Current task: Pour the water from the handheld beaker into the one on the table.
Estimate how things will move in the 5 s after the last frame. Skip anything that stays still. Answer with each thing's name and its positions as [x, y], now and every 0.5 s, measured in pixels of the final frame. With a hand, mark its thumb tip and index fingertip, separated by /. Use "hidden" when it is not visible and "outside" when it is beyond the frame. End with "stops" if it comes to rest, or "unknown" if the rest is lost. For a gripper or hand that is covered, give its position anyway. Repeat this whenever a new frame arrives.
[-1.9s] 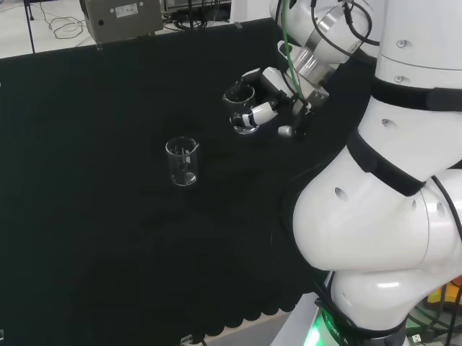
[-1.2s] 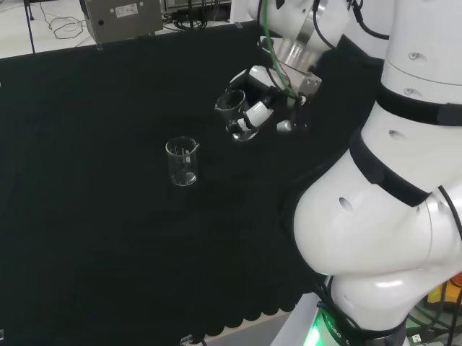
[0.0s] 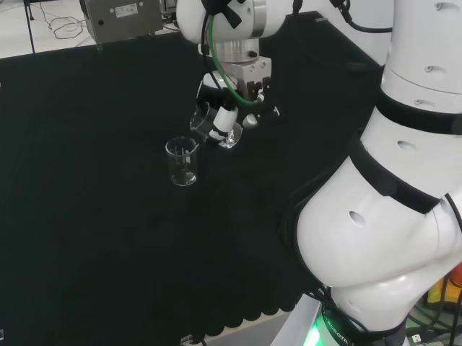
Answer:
clear glass beaker: [216, 126] [215, 130] [214, 132] [213, 132] [212, 131] [208, 130] [204, 130] [202, 130] [201, 128] stops
white robot hand: [211, 143]/[199, 110] [212, 146]/[198, 115] [212, 149]/[197, 118] [211, 149]/[196, 119] [210, 148]/[196, 119] [206, 147]/[193, 118] [202, 146]/[190, 118] [200, 145]/[188, 117] [200, 144]/[187, 116] stops

